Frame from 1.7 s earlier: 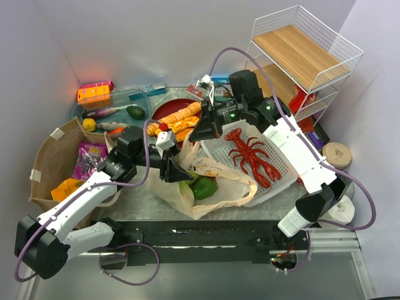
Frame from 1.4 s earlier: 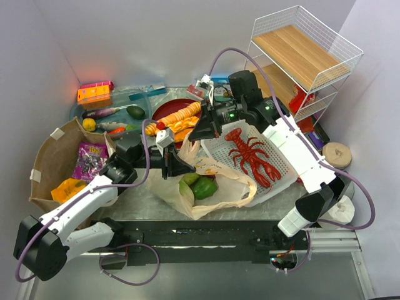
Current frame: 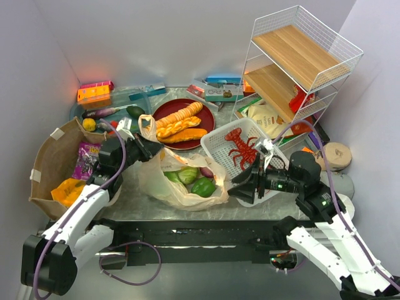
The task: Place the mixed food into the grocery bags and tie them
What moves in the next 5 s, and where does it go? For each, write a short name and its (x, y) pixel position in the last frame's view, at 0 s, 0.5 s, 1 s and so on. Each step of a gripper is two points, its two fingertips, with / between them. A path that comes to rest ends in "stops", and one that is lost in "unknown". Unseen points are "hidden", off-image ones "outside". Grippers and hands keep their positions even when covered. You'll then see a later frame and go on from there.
beige plastic bag of vegetables: (181, 176) (181, 176) (180, 176) (177, 175) (177, 175) (177, 173) (182, 164) (179, 168) (181, 170) (182, 174) (182, 177)
robot's left gripper: (163, 144)/(163, 144) (162, 144)/(162, 144) (162, 142)/(162, 142) (164, 142)/(164, 142) (164, 142)/(164, 142) (161, 138)/(161, 138) (147, 124)/(147, 124) (151, 141)/(151, 141) (155, 142)/(155, 142) (181, 147)/(181, 147) (189, 165)/(190, 165)
robot's right gripper: (227, 191)/(232, 180) (230, 202)/(234, 179) (222, 182)/(227, 155) (210, 191)/(205, 162) (203, 199)/(197, 171) (204, 169)/(204, 169) (221, 130)/(221, 130) (230, 127)/(230, 127) (220, 131)/(220, 131) (188, 142)/(188, 142) (185, 145)/(185, 145)

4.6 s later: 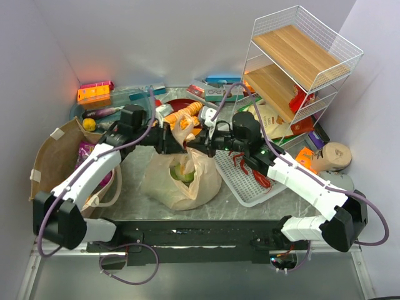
beige plastic bag of vegetables: (182, 176) (182, 178) (181, 179) (182, 179) (182, 179) (182, 179) (182, 179) (182, 179) (181, 182) stops
robot's left gripper: (185, 151)/(185, 151) (187, 163)/(190, 167) (189, 157)/(192, 162) (194, 160)/(194, 160) (193, 160)/(193, 160) (192, 162)/(192, 162) (191, 162)/(191, 162) (191, 160)/(191, 160) (189, 160)/(189, 160) (185, 162)/(185, 162) (179, 162)/(184, 165)
robot's right gripper: (186, 144)/(186, 144) (184, 145)/(184, 145) (184, 148)/(184, 148) (184, 146)/(184, 146) (197, 144)/(204, 124) (192, 134)/(200, 127) (189, 132)/(192, 128) (197, 137)/(197, 137) (179, 165)/(179, 165) (180, 167)/(180, 167) (187, 173)/(187, 173)

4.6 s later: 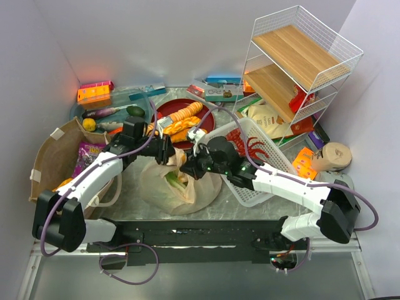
robot's left gripper: (185, 163)/(185, 163) (178, 161)/(183, 165) (177, 161)/(182, 169) (185, 166)/(189, 171) (187, 165)/(187, 165) (185, 162)/(185, 162) (184, 164)/(184, 164) stops
robot's right gripper: (181, 169)/(181, 169) (187, 172)/(187, 172) (187, 172)/(187, 172) (186, 172)/(186, 172) (183, 178)/(188, 173) (200, 149)/(204, 145) (190, 160)/(192, 157) (188, 166)/(188, 164) (184, 167)/(184, 165) (186, 163)/(186, 162) (187, 152)/(188, 150)

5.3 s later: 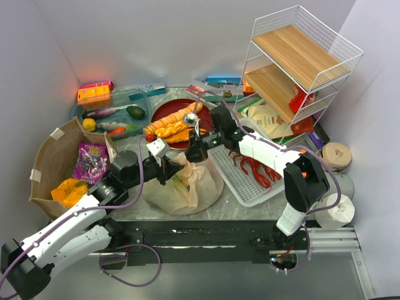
robot's left gripper: (183, 165)/(183, 165) (182, 165)/(182, 165) (183, 163)/(183, 163) (184, 164)/(184, 164) (184, 164)/(184, 164) (183, 164)/(183, 164) (164, 150)/(182, 161) (174, 164)/(182, 169) (172, 172)/(181, 178) (176, 183)/(184, 190) (174, 175)/(184, 178)
robot's right gripper: (181, 163)/(181, 162) (187, 176)/(187, 175) (184, 178)/(183, 174) (184, 178)/(183, 171) (180, 175)/(180, 166) (180, 170)/(180, 170) (184, 172)/(184, 172) stops

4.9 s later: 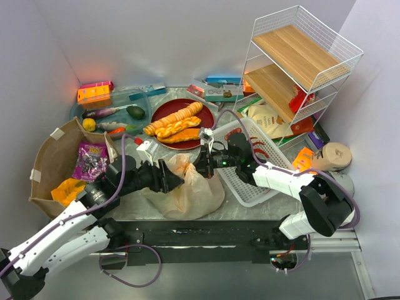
beige plastic bag of vegetables: (185, 189) (185, 188) (186, 189) (192, 185) (194, 182) (194, 185) (194, 185) (195, 184) (196, 182) (198, 181) (198, 174)
robot's left gripper: (174, 177)/(184, 180) (178, 170)/(184, 171) (178, 169)/(178, 169) (172, 173)/(172, 173) (168, 172)/(168, 172) (175, 181)/(175, 181) (175, 181)/(175, 181) (174, 180)/(174, 180) (173, 174)/(173, 174) (167, 171)/(167, 171) (158, 164)/(158, 164)
robot's right gripper: (184, 173)/(184, 173) (184, 173)/(184, 173) (190, 173)/(190, 173) (212, 164)/(212, 164) (219, 164)/(219, 164) (211, 171)/(219, 161) (212, 173)/(220, 163) (215, 170)/(215, 170) (230, 171)/(230, 171) (241, 163)/(241, 163) (251, 156)/(251, 156)

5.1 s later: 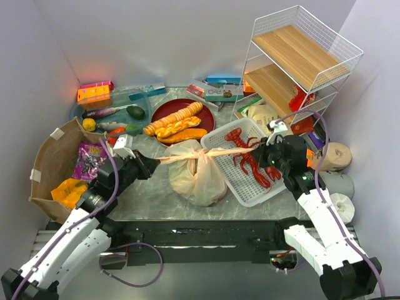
beige plastic bag of vegetables: (198, 172) (198, 172) (198, 172) (196, 174) (192, 178) (192, 180) (189, 177) (146, 135) (92, 103) (81, 143) (83, 148)
robot's left gripper: (157, 160)/(157, 160) (150, 165)/(150, 165) (148, 167)/(148, 167) (145, 167)/(149, 166) (152, 143)/(169, 148) (183, 158)/(196, 172) (182, 172)/(183, 173) (152, 113)/(152, 113) (63, 95)/(63, 95) (67, 145)/(67, 145) (72, 157)/(72, 157)
robot's right gripper: (253, 152)/(253, 152) (255, 163)/(255, 163) (258, 164)/(258, 164) (260, 162)/(260, 162) (262, 154)/(280, 155) (258, 154)/(276, 154) (257, 153)/(274, 151) (257, 151)/(274, 150) (255, 151)/(271, 149) stops

